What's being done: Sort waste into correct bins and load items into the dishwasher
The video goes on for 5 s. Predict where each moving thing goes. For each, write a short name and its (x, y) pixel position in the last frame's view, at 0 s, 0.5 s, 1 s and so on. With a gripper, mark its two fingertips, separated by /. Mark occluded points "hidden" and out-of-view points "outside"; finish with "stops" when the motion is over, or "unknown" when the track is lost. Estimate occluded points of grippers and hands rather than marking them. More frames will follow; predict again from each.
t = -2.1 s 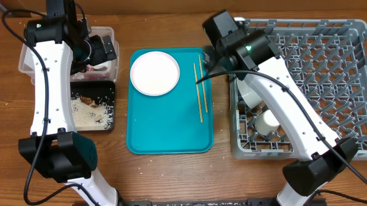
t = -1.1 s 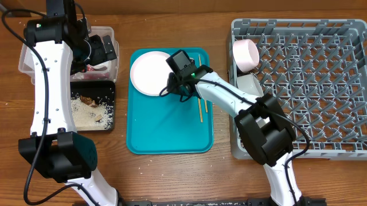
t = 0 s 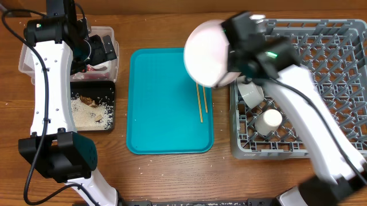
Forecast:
pale pink plate: (213, 54) (273, 34) (287, 38) (280, 43) stops
wooden chopstick: (198, 93) (198, 93) (198, 93) (198, 93) (198, 93) (198, 93) (196, 95) (214, 95) (247, 90) (279, 86) (292, 84)
robot's right gripper: (247, 57)/(247, 57) (322, 34)/(322, 34) (308, 40)/(308, 40) (287, 48)/(318, 49) (206, 54)/(228, 53) (190, 91)/(204, 90) (196, 94)/(198, 94) (197, 84)/(197, 84) (301, 54)/(301, 54) (297, 57)/(313, 72) (219, 54)/(236, 59)

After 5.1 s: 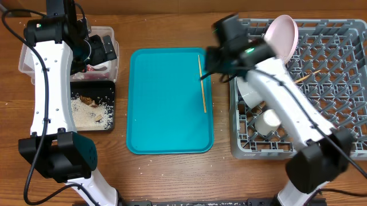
wooden chopstick: (202, 84) (202, 84) (201, 85) hidden hidden hidden (319, 84) stops
robot's right gripper: (205, 64)/(220, 66) (198, 85)/(209, 85) (203, 89)/(203, 89) (244, 54)/(245, 54) (319, 63)/(327, 87) (304, 64)/(326, 92) (322, 88)/(348, 119) (335, 73)/(360, 94) (281, 107)/(306, 113) (270, 114)/(294, 119) (271, 113)/(295, 116)

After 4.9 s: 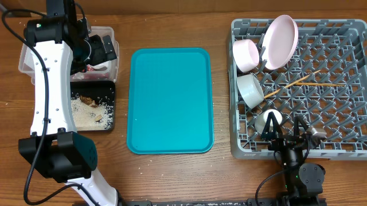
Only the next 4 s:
robot's left gripper: (87, 67)/(115, 56) (87, 67)/(115, 56) (91, 63)/(121, 53) (91, 83)/(124, 81) (103, 116)/(134, 118) (106, 120)/(136, 122) stops

